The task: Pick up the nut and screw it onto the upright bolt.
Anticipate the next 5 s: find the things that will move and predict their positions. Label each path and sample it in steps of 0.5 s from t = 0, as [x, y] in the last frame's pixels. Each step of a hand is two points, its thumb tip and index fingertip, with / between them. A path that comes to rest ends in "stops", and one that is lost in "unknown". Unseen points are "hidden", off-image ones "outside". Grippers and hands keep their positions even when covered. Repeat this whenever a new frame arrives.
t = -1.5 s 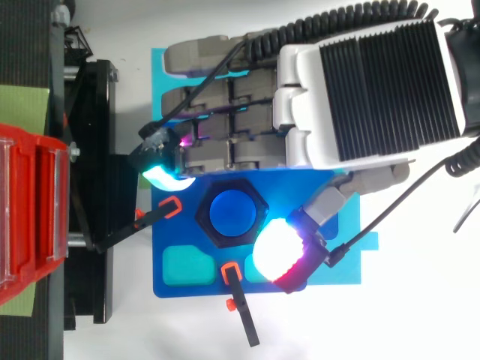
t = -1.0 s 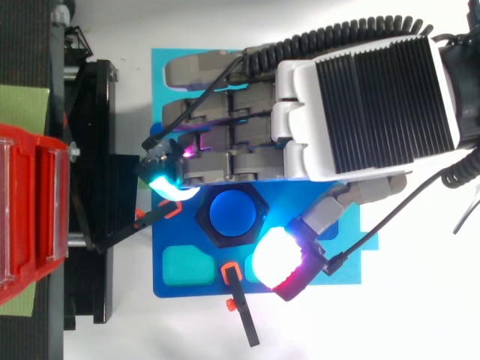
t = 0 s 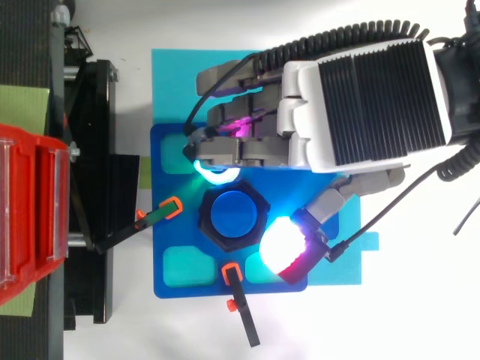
robot hand: [273, 258]/[216, 175] [276, 245]/[209, 159] [279, 232]/[202, 142] [273, 255]/[181, 163] [263, 290]/[162, 200] [264, 292]/[164, 207] [268, 278]/[186, 195] [271, 263]/[214, 182] [274, 249]/[241, 169] [277, 238]/[212, 153] [277, 235]/[186, 146]

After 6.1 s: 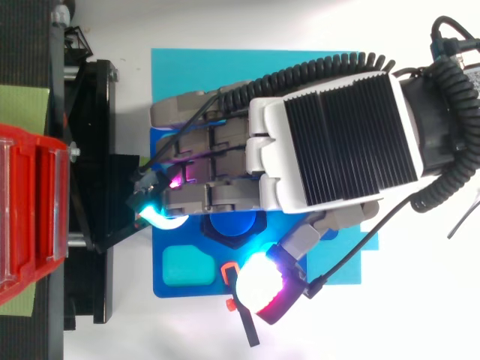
robot hand: [250, 297]/[161, 218] [254, 290]/[177, 213] [257, 268]/[192, 191] [260, 257]/[199, 181] [263, 258]/[186, 180] [267, 259]/[171, 179] [267, 263]/[174, 185] [265, 258]/[186, 181] [267, 253]/[195, 176] [269, 249]/[205, 170] [270, 237]/[197, 156]

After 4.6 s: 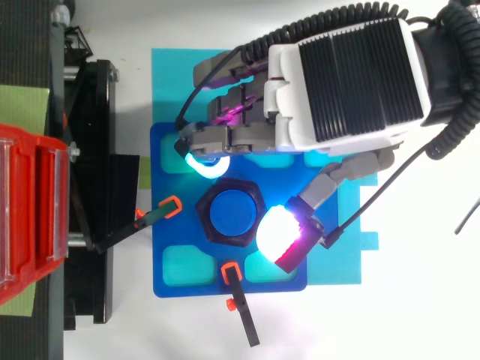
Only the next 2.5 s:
robot hand: [269, 248]/[207, 169] [278, 228]/[200, 145] [322, 197]/[227, 100] [368, 170]/[264, 59] [384, 144]/[285, 27] [397, 124]/[301, 2]

